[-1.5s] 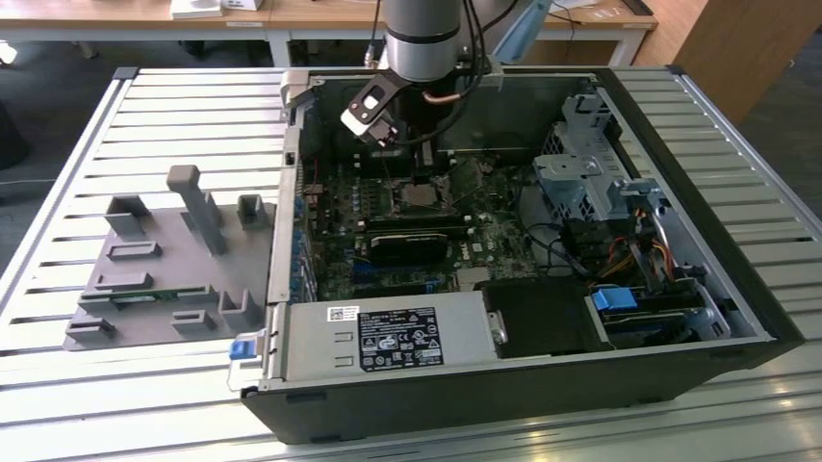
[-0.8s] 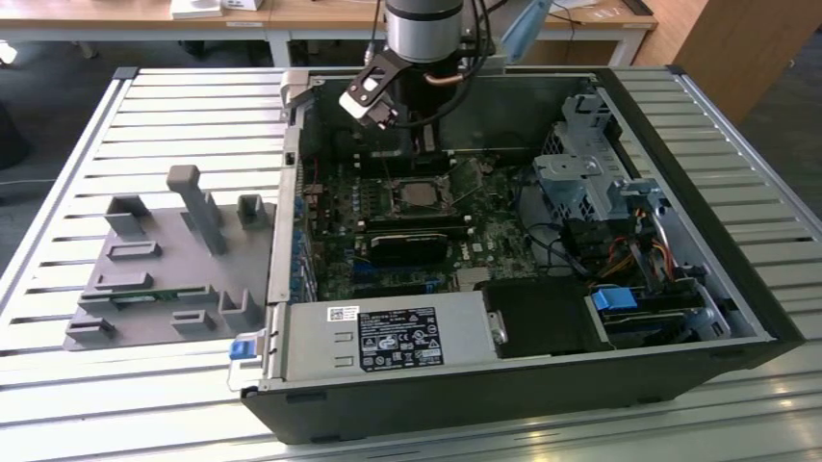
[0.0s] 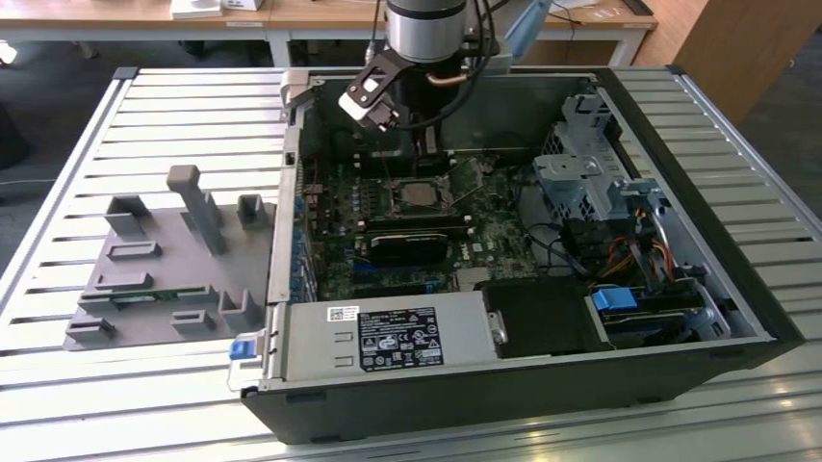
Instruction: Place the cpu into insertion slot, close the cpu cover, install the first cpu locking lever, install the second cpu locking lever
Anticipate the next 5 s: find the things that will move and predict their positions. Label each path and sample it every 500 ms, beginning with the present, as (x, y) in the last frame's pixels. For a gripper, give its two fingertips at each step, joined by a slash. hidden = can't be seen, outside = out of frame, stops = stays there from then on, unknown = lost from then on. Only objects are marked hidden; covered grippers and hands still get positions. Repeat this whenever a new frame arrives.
gripper: (423, 183)/(423, 183) (424, 182)/(424, 181) (424, 176)/(424, 176) (425, 174)/(425, 174) (434, 174)/(434, 174) (441, 174)/(441, 173) (442, 173)/(442, 173) (449, 173)/(449, 172) (458, 172)/(458, 172) (462, 172)/(462, 172) (467, 173)/(467, 173)

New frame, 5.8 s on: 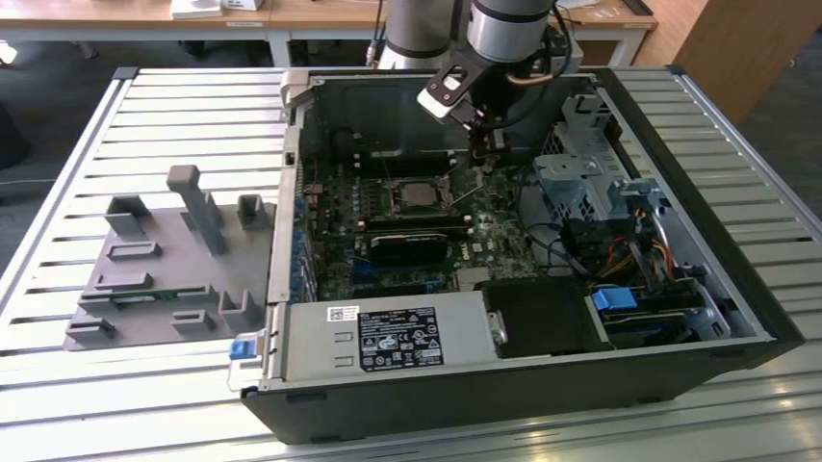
gripper: (474, 173)/(474, 172) (477, 172)/(477, 172) (480, 172)/(480, 172) (482, 173)/(482, 172) (485, 173)/(485, 173) (489, 173)/(489, 172) (491, 173)/(491, 173) (492, 174)/(492, 174) (492, 177)/(492, 176) (489, 178)/(488, 178) (482, 179)/(482, 178)

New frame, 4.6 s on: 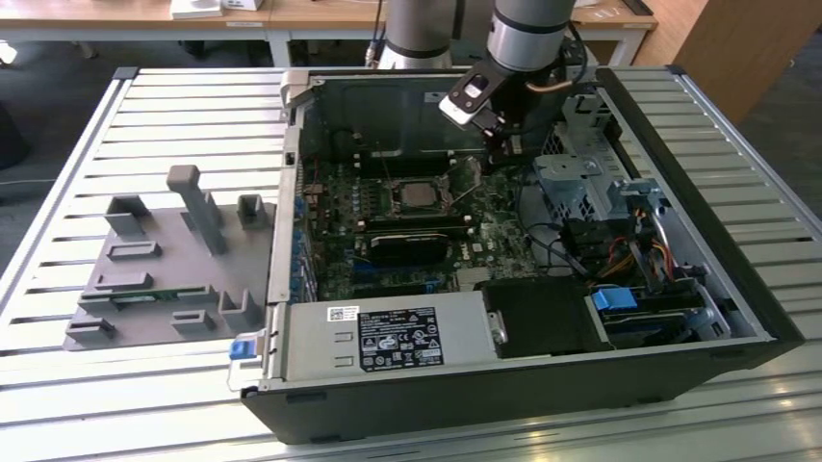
metal cpu locking lever: (467, 186) (464, 184) (459, 182) (453, 180) (449, 178) (444, 177) (441, 177) (438, 177) (435, 177) (431, 177) (427, 177)
gripper: (487, 178)/(487, 178) (481, 179)/(480, 178) (471, 179)/(471, 179) (463, 180)/(463, 180) (456, 181)/(456, 180) (452, 181)/(451, 181) (448, 182)/(447, 181) (444, 182)/(444, 182) (441, 183)/(441, 182) (435, 183)/(435, 183) (431, 183)/(431, 183)

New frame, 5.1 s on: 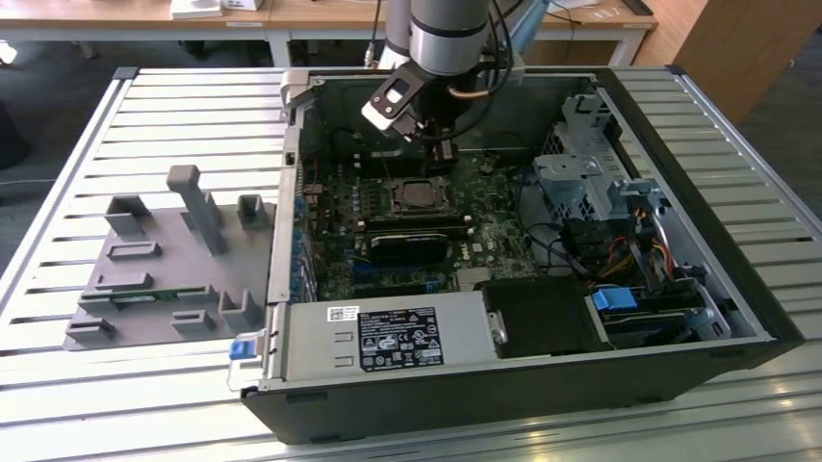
gripper: (431, 183)/(431, 183) (428, 183)/(428, 183) (427, 183)/(427, 183) (428, 177)/(428, 177) (429, 169)/(429, 169) stops

